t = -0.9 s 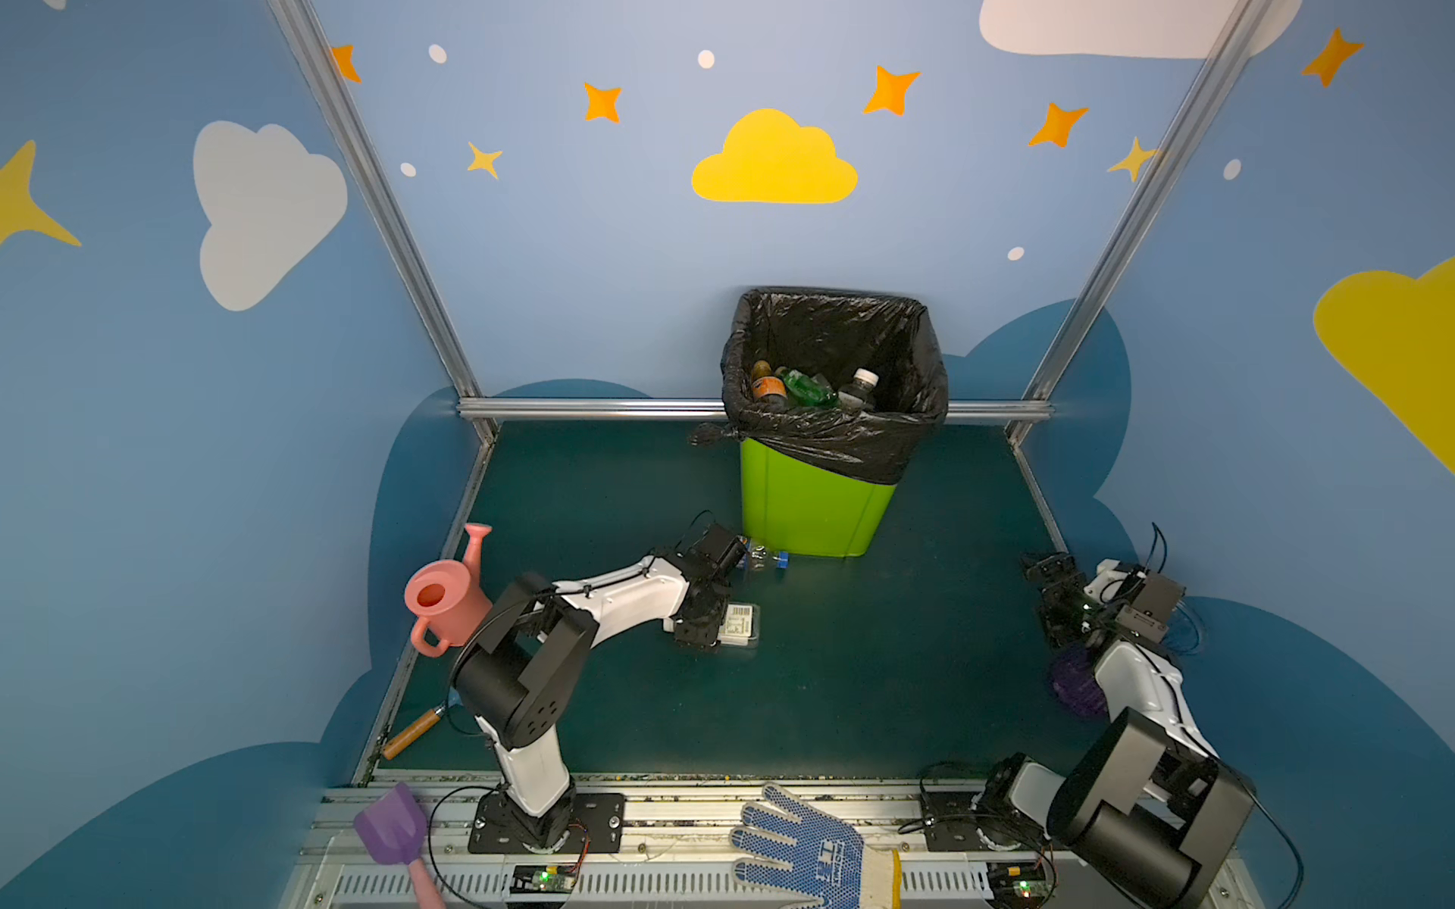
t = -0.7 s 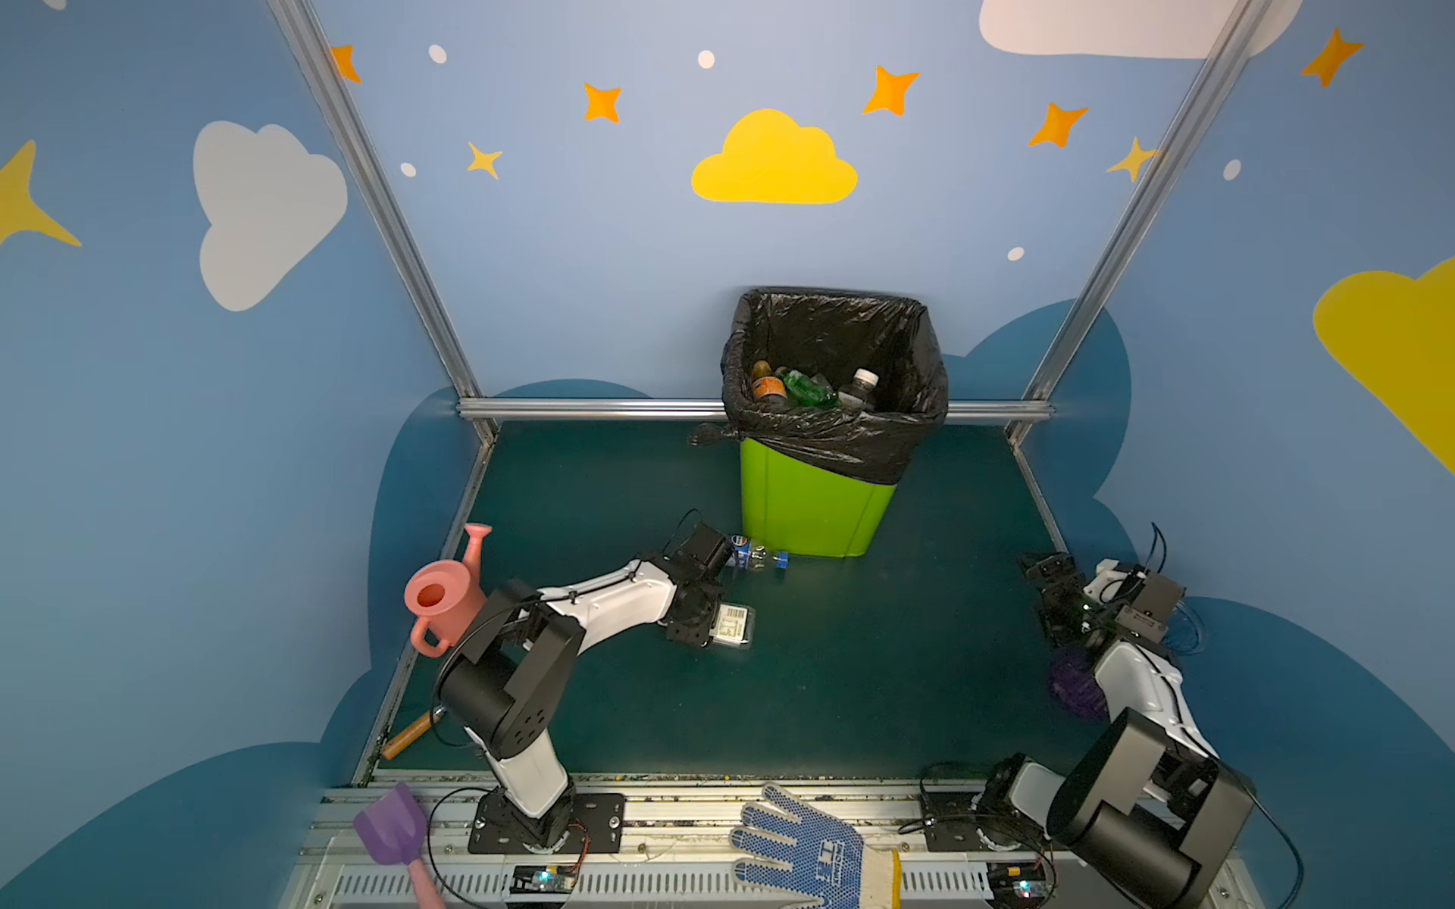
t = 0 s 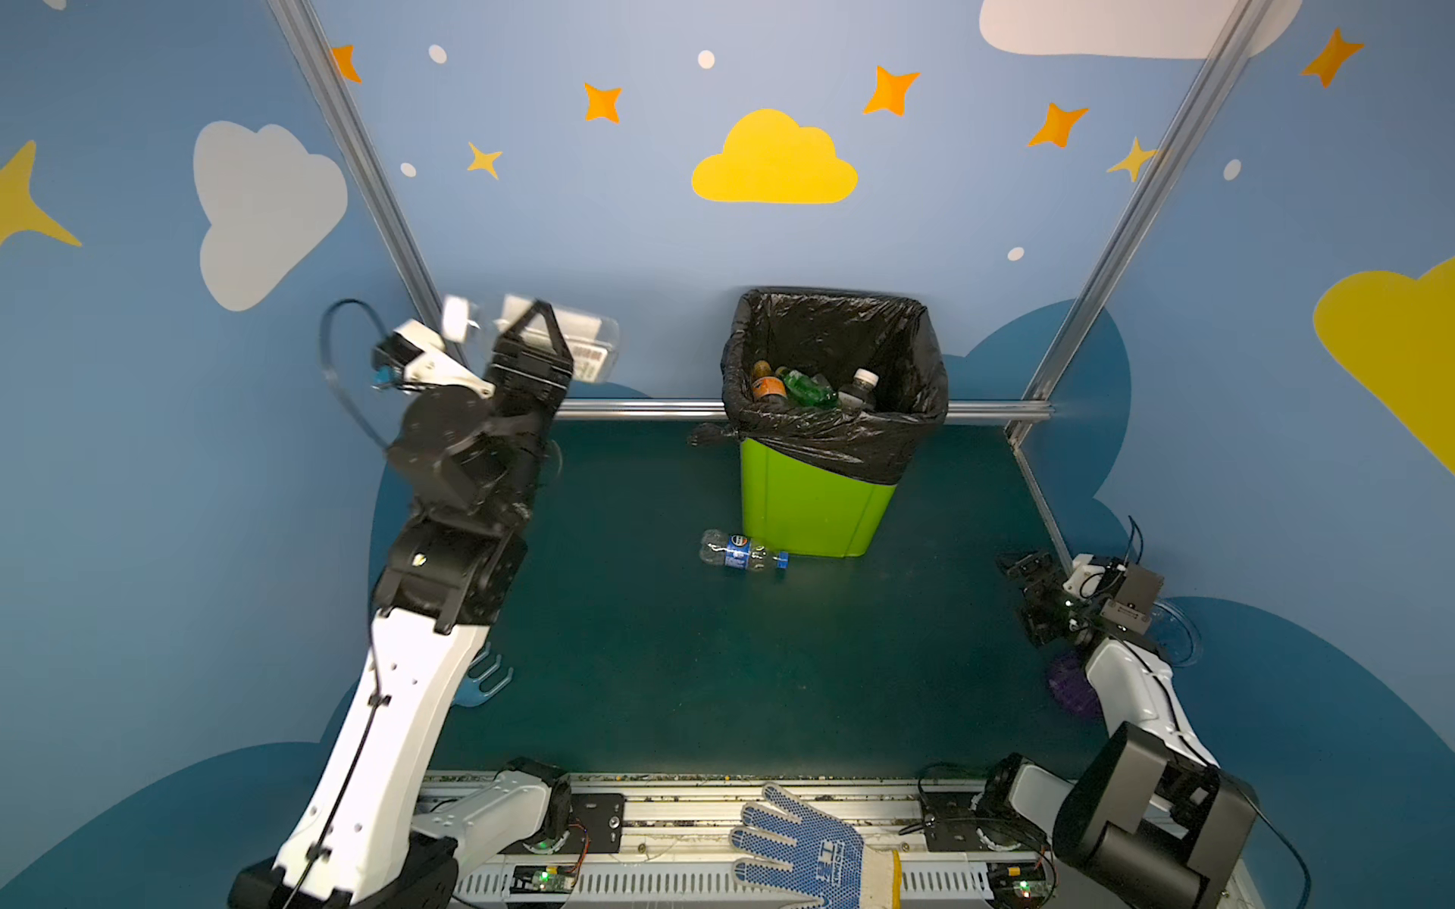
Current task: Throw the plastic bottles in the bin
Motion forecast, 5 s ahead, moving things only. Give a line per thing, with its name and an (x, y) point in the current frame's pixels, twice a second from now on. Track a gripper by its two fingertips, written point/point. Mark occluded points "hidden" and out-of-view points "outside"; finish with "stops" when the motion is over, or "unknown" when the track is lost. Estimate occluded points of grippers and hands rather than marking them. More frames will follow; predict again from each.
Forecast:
clear bottle with white label: (550, 339) (803, 332) (837, 377) hidden hidden hidden hidden hidden hidden hidden hidden
clear bottle with blue label and cap: (741, 552) (741, 552) (741, 552) (741, 552) (741, 552) (741, 554) (739, 559) (738, 566) (741, 574) (780, 489) (974, 273)
left gripper: (541, 300)/(552, 355) (812, 295)/(787, 341) (764, 152)/(709, 186) (692, 328)/(656, 332) (621, 504)/(603, 477) (601, 588)/(581, 562) (600, 609)/(578, 583) (595, 617)/(574, 590) stops
right gripper: (1028, 618)/(1003, 564) (1023, 607)/(998, 552) (1023, 600)/(998, 545) (909, 594)/(895, 551) (796, 589)/(791, 557) (734, 599)/(738, 563) (718, 594)/(744, 562) (715, 590)/(747, 569) (720, 589)/(752, 572) (759, 505)/(794, 487) (926, 283)/(992, 299)

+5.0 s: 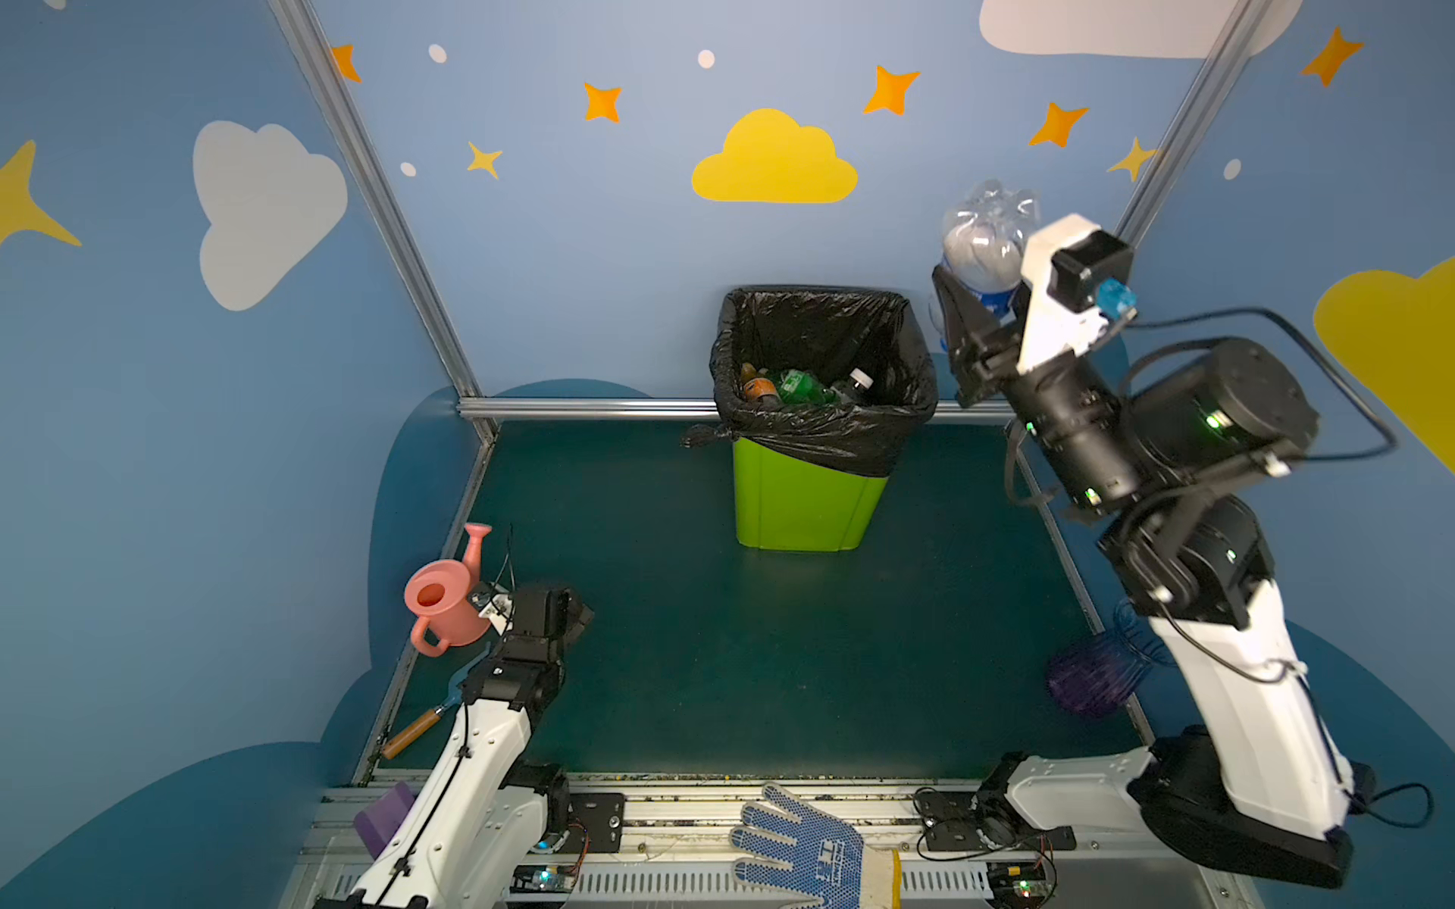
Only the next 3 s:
clear bottle with blue label and cap: (987, 259) (826, 358) (800, 387) stops
left gripper: (593, 616)/(573, 595) (590, 616)/(571, 594) (591, 608)/(567, 589) (591, 597)/(560, 579) (592, 585)/(550, 571) (603, 572)/(518, 576) (605, 563)/(514, 569)
right gripper: (937, 268)/(1005, 286) (853, 310)/(901, 317) (944, 306)/(1024, 269) (945, 459)/(987, 427) (945, 601)/(952, 574) (934, 580)/(940, 553) (918, 581)/(921, 554)

